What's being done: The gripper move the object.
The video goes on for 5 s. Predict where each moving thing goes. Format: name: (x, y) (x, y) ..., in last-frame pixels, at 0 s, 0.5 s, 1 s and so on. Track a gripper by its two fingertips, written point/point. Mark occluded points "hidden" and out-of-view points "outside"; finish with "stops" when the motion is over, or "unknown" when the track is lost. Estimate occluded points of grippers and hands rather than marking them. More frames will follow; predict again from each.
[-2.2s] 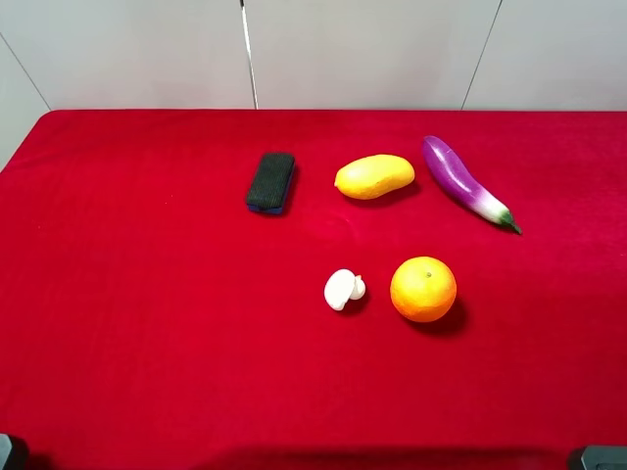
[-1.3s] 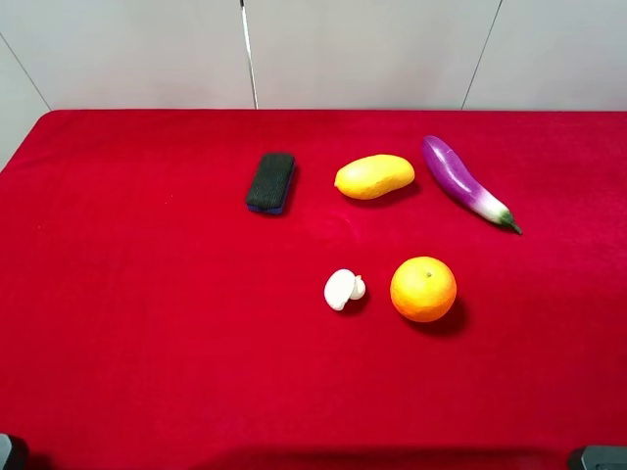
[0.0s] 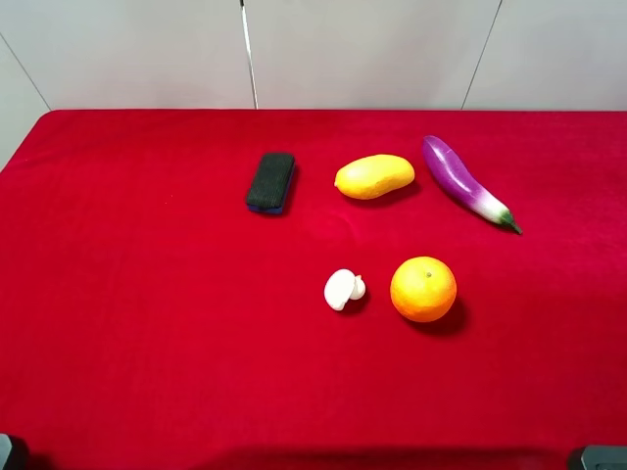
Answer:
round orange fruit: (423, 289) (423, 289) (423, 289) (423, 289) (423, 289) (423, 289) (423, 289) (423, 289) (422, 291) (425, 287) (425, 267)
black robot gripper: outside outside outside (441, 264)/(510, 215) (415, 278)/(479, 231) (402, 295)/(463, 249) (399, 310)/(458, 263) (394, 318)/(455, 270) (400, 315)/(448, 274) (402, 311)/(451, 270) (399, 292)/(451, 251)

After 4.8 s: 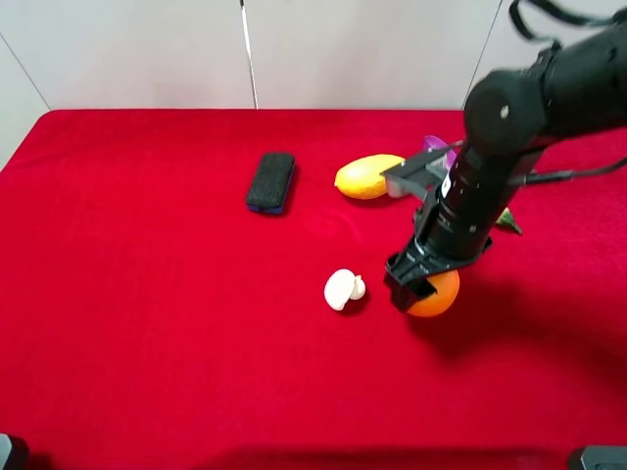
round orange fruit: (426, 284) (422, 243) (399, 199) (359, 170) (272, 154) (220, 141) (200, 146) (191, 153) (197, 161) (200, 165) (201, 169)
black robot gripper: (403, 308)/(453, 267) (393, 267)/(448, 226) (366, 223)/(426, 181) (326, 195)/(388, 151) (242, 181)/(305, 134) (191, 166)/(247, 123) (173, 170)/(226, 131) (166, 175)/(216, 139) (176, 181)/(221, 147) (179, 185)/(223, 151) (181, 188)/(224, 154)

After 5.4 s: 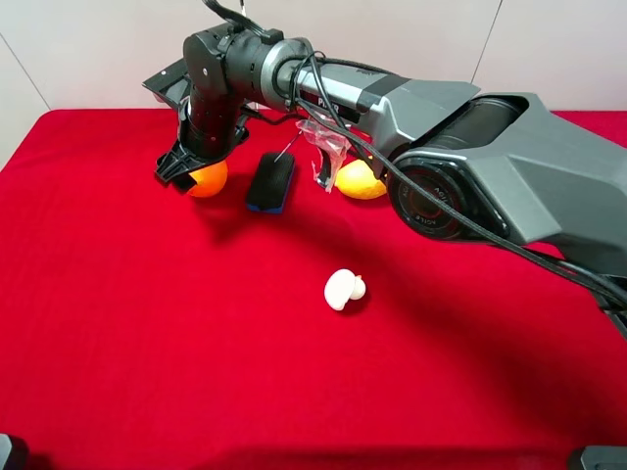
black robot gripper: (182, 191)/(225, 156) (182, 188)/(226, 151) (191, 179)/(237, 137) (201, 152)/(249, 104) (217, 115)/(270, 63) (282, 102)/(343, 48) (408, 119)/(476, 70) (539, 172)/(616, 123) (607, 215)/(625, 171) outside outside

